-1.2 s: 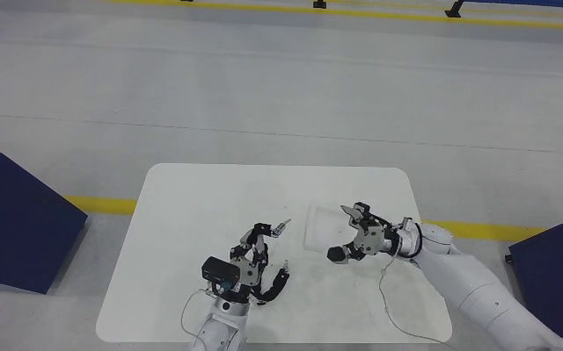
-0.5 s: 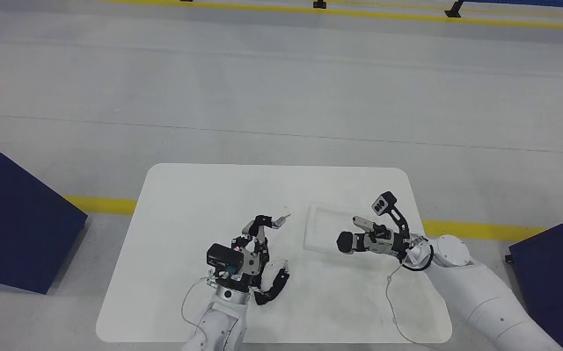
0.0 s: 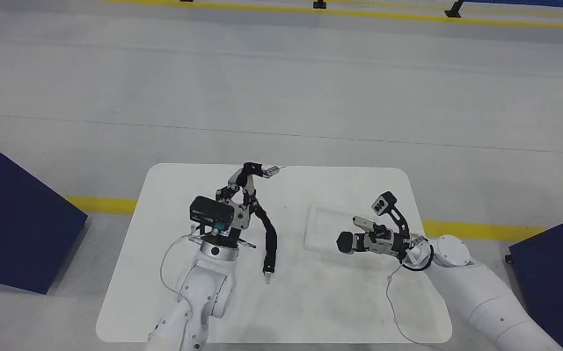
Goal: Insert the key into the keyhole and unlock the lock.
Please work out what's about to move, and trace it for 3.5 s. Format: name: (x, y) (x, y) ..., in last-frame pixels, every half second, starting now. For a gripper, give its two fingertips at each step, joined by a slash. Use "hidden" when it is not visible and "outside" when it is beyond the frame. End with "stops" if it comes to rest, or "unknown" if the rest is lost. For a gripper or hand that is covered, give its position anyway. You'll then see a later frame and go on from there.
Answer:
black chain lock: (261, 218) (266, 226) (265, 231) (262, 232) (264, 227) stops
silver keys: (274, 169) (275, 196) (274, 216) (277, 228) (278, 223) (280, 221) stops
robot's left gripper: (247, 167)/(249, 167) (253, 189)/(255, 190) (259, 207)/(260, 208) (260, 218)/(261, 219) (257, 218)/(257, 218) (257, 225)/(257, 226) (259, 227)/(261, 229) (247, 218)/(277, 248)

